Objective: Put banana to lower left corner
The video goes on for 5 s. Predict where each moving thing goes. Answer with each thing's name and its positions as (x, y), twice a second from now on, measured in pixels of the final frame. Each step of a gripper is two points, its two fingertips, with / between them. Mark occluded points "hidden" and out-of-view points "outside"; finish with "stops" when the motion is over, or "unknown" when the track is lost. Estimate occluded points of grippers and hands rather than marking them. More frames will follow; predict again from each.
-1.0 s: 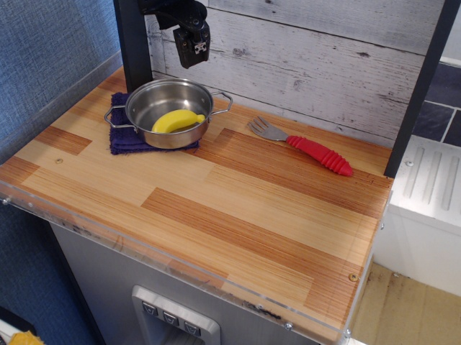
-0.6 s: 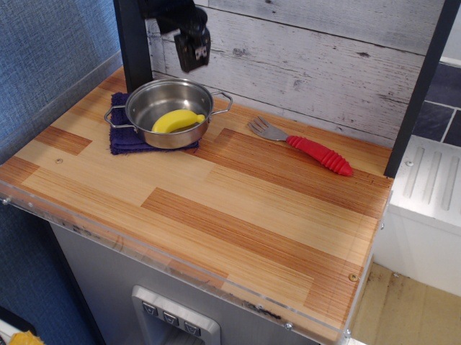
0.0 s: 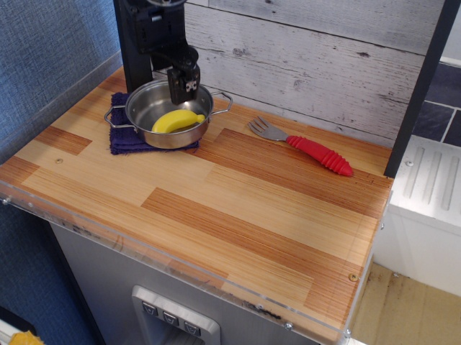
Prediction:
yellow toy banana: (176, 121) (176, 121) (176, 121) (173, 120) (174, 120) (173, 93) (171, 65) (126, 108) (78, 141) (88, 159) (96, 175)
black robot gripper: (179, 103)/(160, 69) (184, 123)/(164, 92) (181, 135)/(161, 108) (176, 132)/(166, 115) (176, 132)/(166, 116) (175, 103)/(165, 87) (173, 75)/(163, 58) (128, 120)/(127, 100) (79, 156)/(88, 136) (89, 172)/(99, 153) (98, 188)/(107, 168)

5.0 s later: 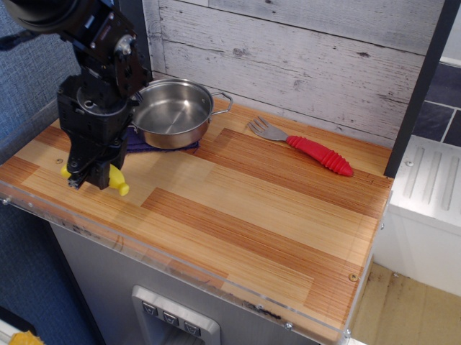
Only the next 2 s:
yellow toy banana: (96, 175) (96, 184) (91, 187) stops
black robot gripper: (98, 188)/(107, 168) (97, 196)/(110, 175) (88, 203)/(109, 170) (82, 182)/(106, 145) (84, 140)/(109, 98)

